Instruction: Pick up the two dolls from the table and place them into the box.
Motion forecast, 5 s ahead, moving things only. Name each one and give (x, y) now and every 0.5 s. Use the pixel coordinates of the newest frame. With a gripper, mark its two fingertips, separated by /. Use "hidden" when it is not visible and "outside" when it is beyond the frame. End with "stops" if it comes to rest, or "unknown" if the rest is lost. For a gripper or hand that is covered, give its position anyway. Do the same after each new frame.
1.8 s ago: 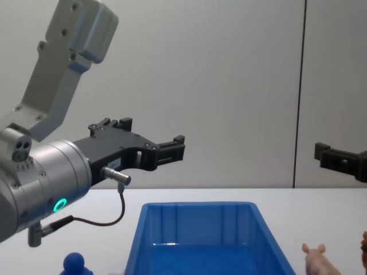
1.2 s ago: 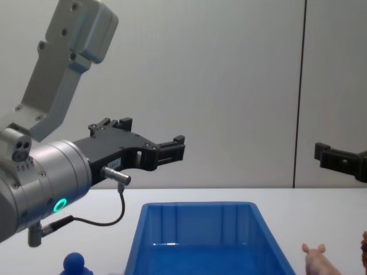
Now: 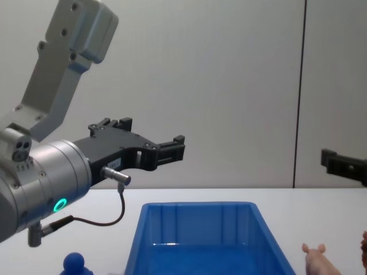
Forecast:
brown toy lion: (365, 255) (365, 255) (365, 255) (365, 255) (364, 255) (344, 219) (299, 192) (236, 236) (208, 271) stops
right gripper: (326, 156)/(366, 142) (353, 200)/(366, 185) (362, 246)/(366, 230) outside outside (333, 230)/(357, 225) (296, 218)/(319, 212) (244, 214)/(276, 203) (230, 214)/(276, 199) (255, 213)/(309, 199) (299, 230)/(357, 216)

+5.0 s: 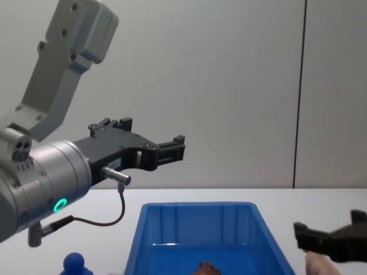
brown toy lion: (207, 271) (207, 271) (207, 271) (207, 271) (207, 271) (207, 271) (202, 271) (192, 271) (182, 272) (172, 273) (168, 273)
pink toy pig: (321, 265) (321, 265) (321, 265) (324, 263) (320, 237) (288, 203) (259, 230) (248, 259) (243, 264) (237, 270) (235, 272)
left gripper: (127, 123)/(180, 142) (127, 123)/(180, 142) (127, 123)/(180, 142) (127, 123)/(180, 142) (127, 123)/(180, 142) (127, 123)/(180, 142) (127, 123)/(180, 142) (127, 123)/(180, 142) (127, 123)/(180, 142) (127, 123)/(180, 142) (119, 130)/(172, 148)
right gripper: (299, 230)/(357, 216) (302, 262)/(358, 246) (312, 274)/(353, 268) (317, 274)/(347, 274) (309, 253)/(337, 248) (275, 220)/(302, 213) (238, 213)/(274, 200) (249, 214)/(288, 198) (290, 212)/(321, 197) (330, 210)/(354, 195) (351, 207)/(366, 193)

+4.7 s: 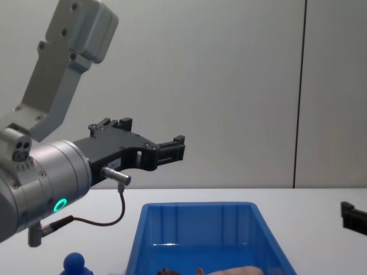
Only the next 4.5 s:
blue toy figure: (76, 268) (76, 268) (76, 268) (76, 268) (76, 268) (76, 268) (69, 269) (94, 243) (128, 210) (162, 178)
left gripper: (127, 123)/(180, 142) (113, 134)/(166, 152) (99, 145)/(152, 162) (72, 174)/(126, 189) (56, 215)/(107, 229) (58, 241)/(100, 253) (58, 257)/(84, 263) (85, 232)/(108, 237) (118, 198)/(142, 203) (151, 163)/(176, 168)
right gripper: (346, 209)/(366, 194) (354, 206)/(366, 191) (362, 203)/(366, 189) (365, 201)/(366, 187) stops

